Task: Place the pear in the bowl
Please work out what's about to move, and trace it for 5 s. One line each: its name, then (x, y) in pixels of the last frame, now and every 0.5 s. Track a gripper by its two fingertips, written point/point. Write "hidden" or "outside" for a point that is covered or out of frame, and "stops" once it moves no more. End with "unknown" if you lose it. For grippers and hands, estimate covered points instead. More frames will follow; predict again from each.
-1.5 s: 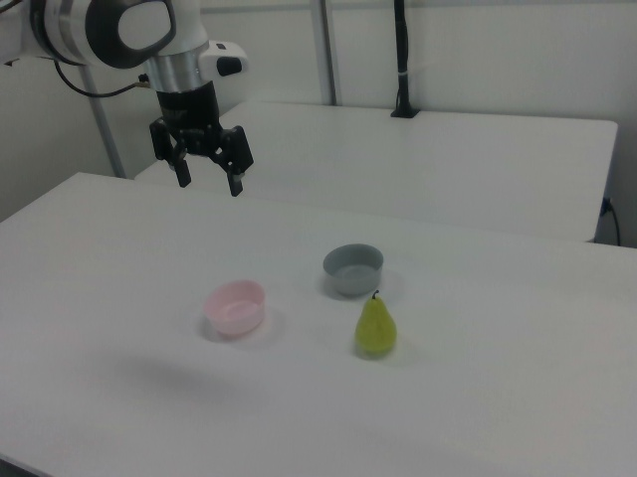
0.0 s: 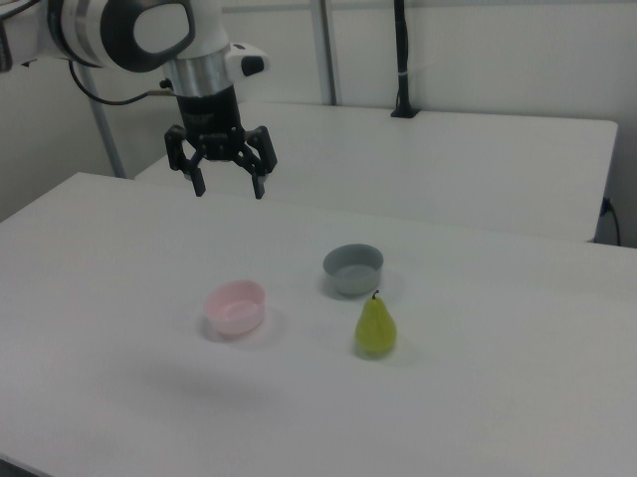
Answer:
green pear: (375, 328) (375, 328) (375, 328) (375, 328) (378, 327) (380, 326) (376, 315) (348, 275) (304, 235) (264, 239) (225, 244)
gripper: (259, 196)/(205, 194) (324, 204)/(267, 208) (380, 244)/(324, 248) (392, 295)/(339, 296) (403, 312)/(352, 314) (399, 328)/(363, 329) (397, 325)/(364, 326) (369, 278)/(335, 279) (317, 230)/(282, 228) (254, 200)/(220, 196) (205, 219)/(174, 215)

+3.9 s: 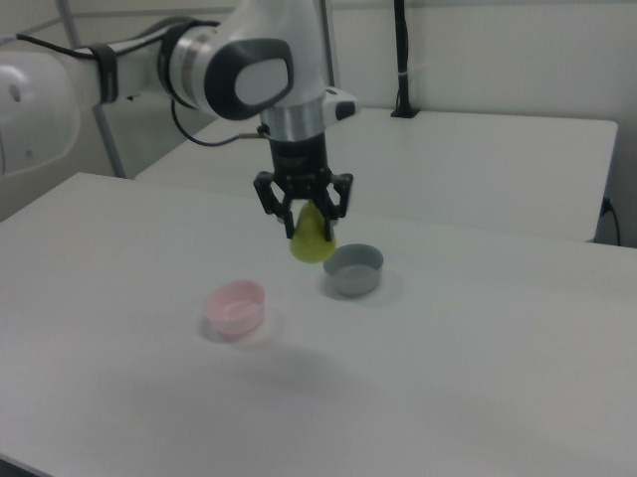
green pear: (313, 234) (273, 238) (233, 243) (201, 249) (213, 269) (226, 288) (235, 302) stops
gripper: (330, 238)/(295, 237) (268, 205)/(233, 202) (209, 208)/(176, 204) (217, 255)/(188, 252) (235, 280)/(208, 278) (246, 295)/(218, 293) (263, 296)/(220, 292) (252, 252)/(208, 244) (224, 212)/(181, 200) (218, 194)/(173, 182) (250, 188)/(204, 178)

